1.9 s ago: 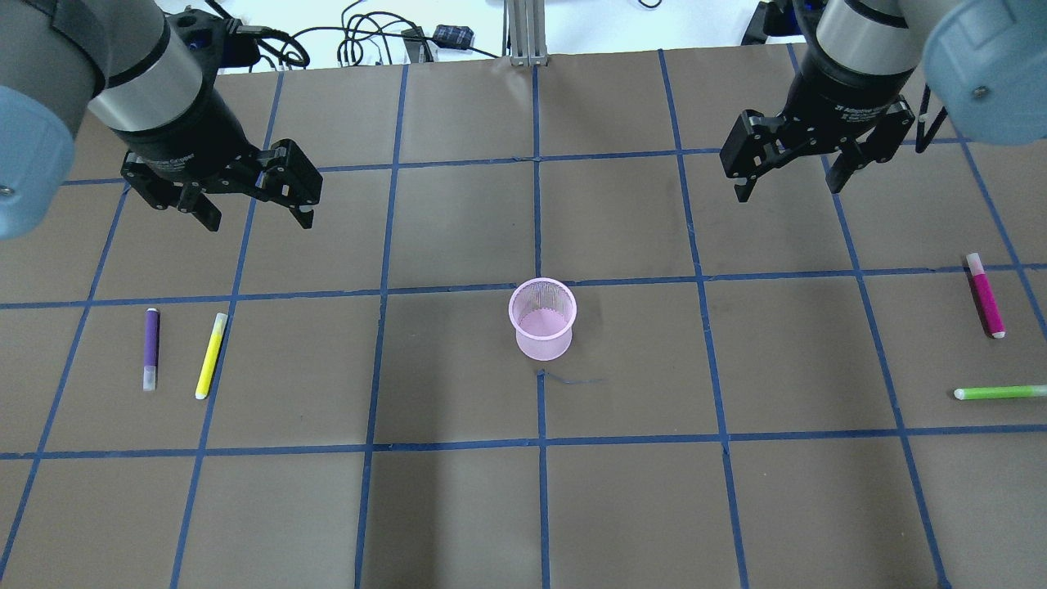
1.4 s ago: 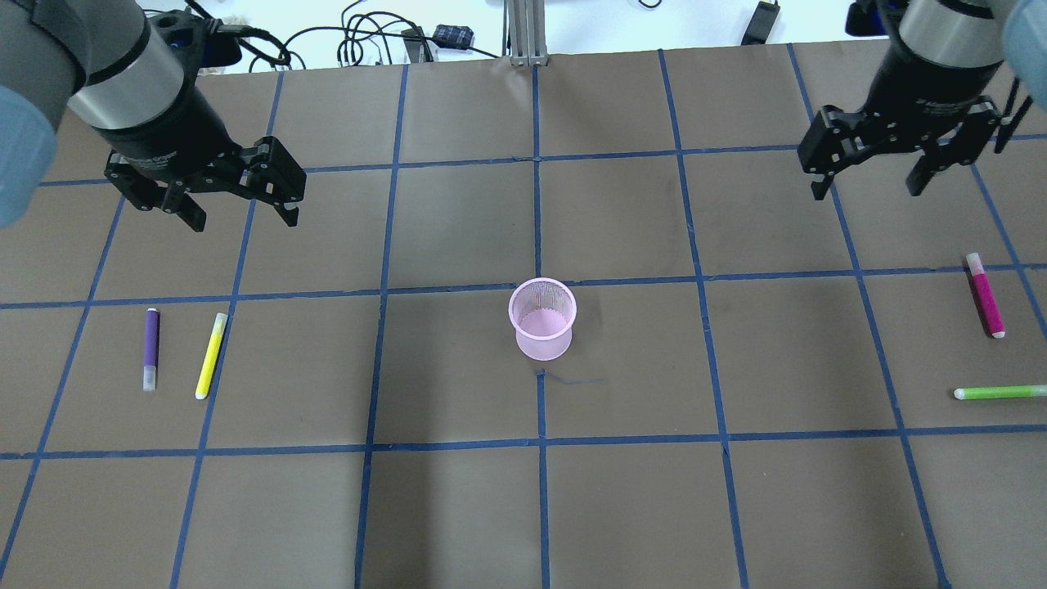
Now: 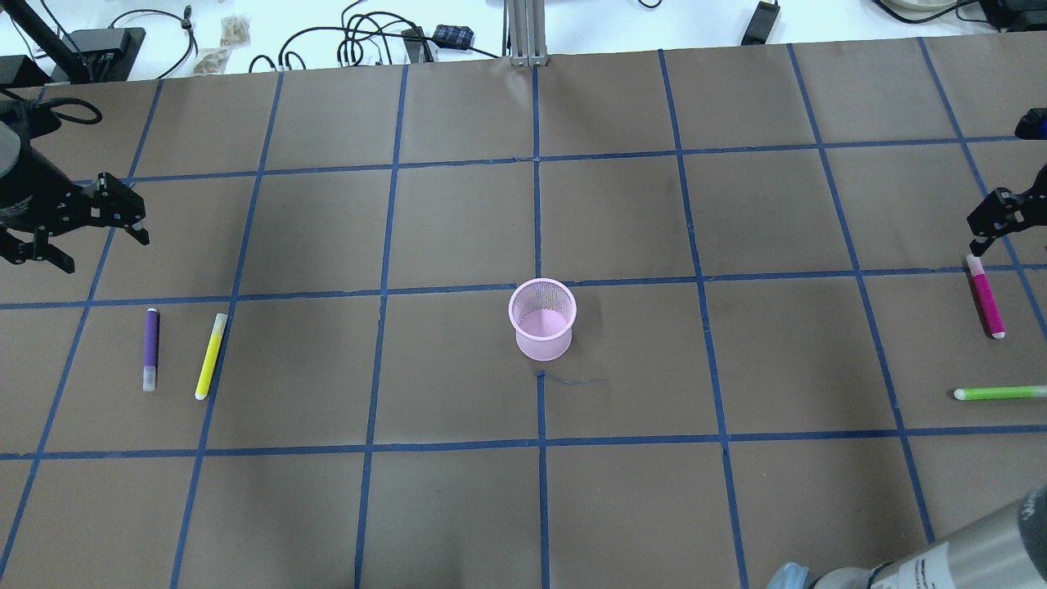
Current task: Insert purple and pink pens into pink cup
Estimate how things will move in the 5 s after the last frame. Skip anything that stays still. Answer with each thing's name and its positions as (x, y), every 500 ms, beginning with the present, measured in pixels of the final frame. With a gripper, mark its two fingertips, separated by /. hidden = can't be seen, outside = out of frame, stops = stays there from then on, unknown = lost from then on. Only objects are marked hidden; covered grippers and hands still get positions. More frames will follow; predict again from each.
purple pen: (150, 349) (150, 349) (150, 349) (150, 349) (150, 349) (152, 349) (151, 346) (128, 313) (126, 264) (173, 227) (226, 207)
pink pen: (985, 294) (985, 294) (985, 294) (989, 295) (997, 290) (980, 249) (866, 208) (673, 240) (546, 292) (519, 320) (520, 323)
robot's left gripper: (77, 266)/(146, 240) (69, 286)/(131, 263) (93, 303)/(151, 283) (116, 311)/(167, 293) (131, 317)/(170, 304) (140, 322)/(171, 311) (148, 320)/(158, 316) (123, 290)/(134, 287) (109, 229)/(122, 226) (157, 195)/(170, 191) (228, 158)/(241, 155)
robot's right gripper: (978, 251)/outside (1000, 287)/outside (973, 307)/(1036, 308) (975, 310)/(1025, 311) (994, 312)/(1007, 312) (1005, 264)/(1017, 265) (863, 213)/(874, 217) (645, 235)/(655, 243) (509, 305)/(519, 315) (494, 334)/(503, 344) (503, 322)/(512, 332)

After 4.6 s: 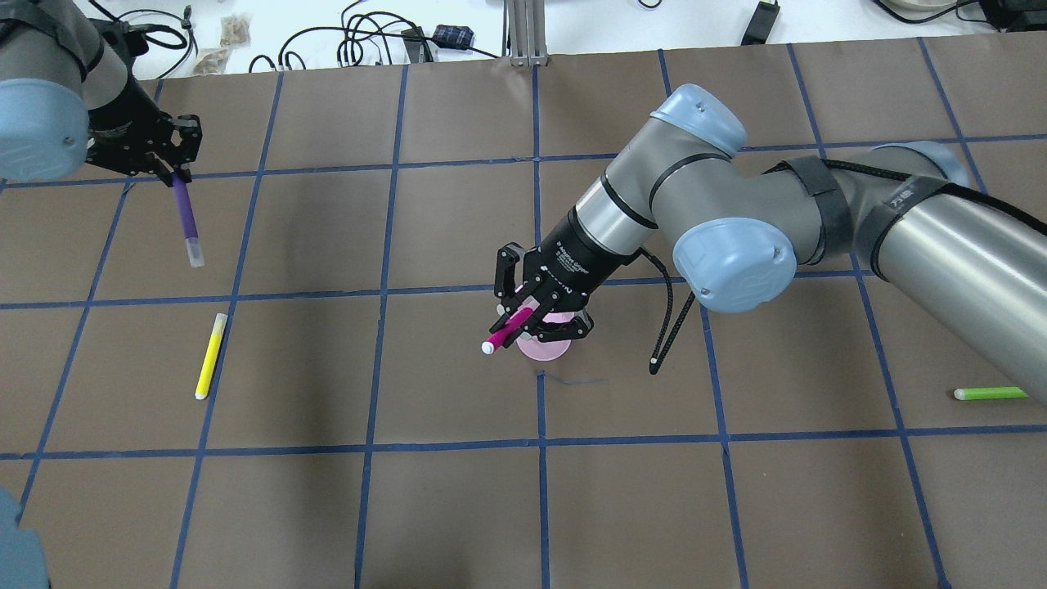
purple pen: (185, 218) (239, 203) (288, 190) (290, 193) (306, 192) (401, 204) (501, 218) (533, 254) hidden hidden hidden
pink pen: (512, 327) (522, 322) (532, 319) (537, 324) (535, 316) (535, 316) (535, 316) (535, 316) hidden hidden hidden
robot's left gripper: (175, 182)/(188, 179) (241, 155)/(254, 152) (270, 150)/(283, 147) (272, 154)/(285, 151) (284, 155)/(296, 151) (382, 141)/(395, 136) (471, 175)/(483, 169) (500, 217)/(511, 211) (508, 242)/(519, 235) (506, 253)/(517, 247) (511, 263)/(523, 256)
robot's right gripper: (495, 333)/(505, 343) (509, 317)/(517, 327) (516, 323)/(525, 333) (517, 313)/(530, 327) (552, 232)/(594, 279) (668, 181)/(728, 217) (756, 145)/(840, 157) (733, 165)/(819, 166) (727, 171)/(811, 172) (728, 169)/(811, 169) (730, 145)/(814, 146)

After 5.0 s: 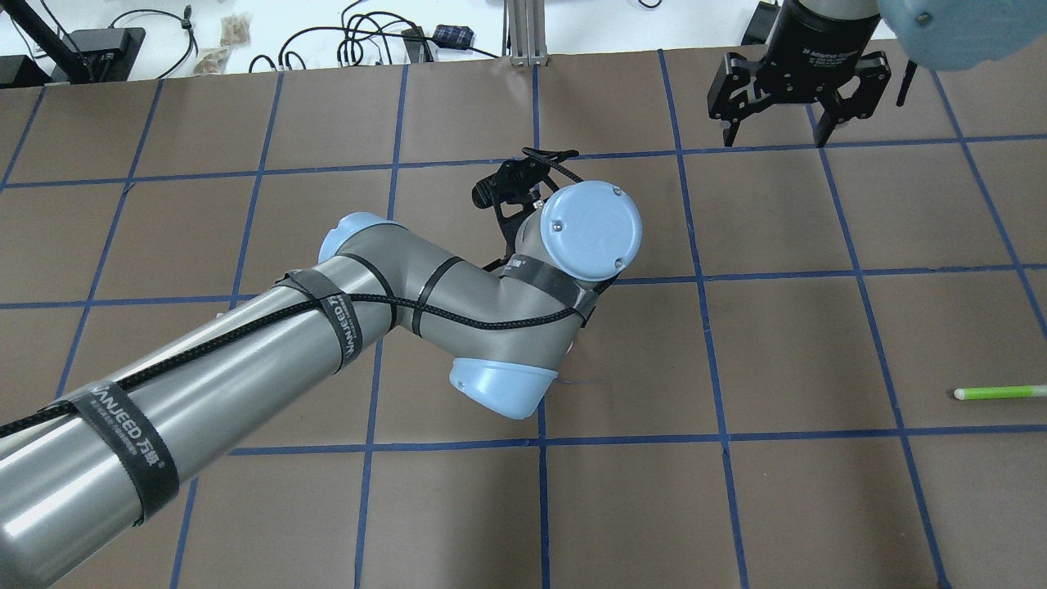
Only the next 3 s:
robot's left gripper: (511, 263)/(523, 256) (498, 267)/(546, 241) (453, 223)/(519, 205) (348, 189)/(419, 170) (249, 210)/(327, 204) (207, 231)/(290, 227) (209, 246)/(291, 241)
robot's right gripper: (730, 143)/(814, 143) (731, 123)/(815, 122) (730, 124)/(814, 123) (729, 137)/(813, 137) (738, 146)/(825, 145) (741, 155)/(828, 154) (741, 157)/(829, 156)

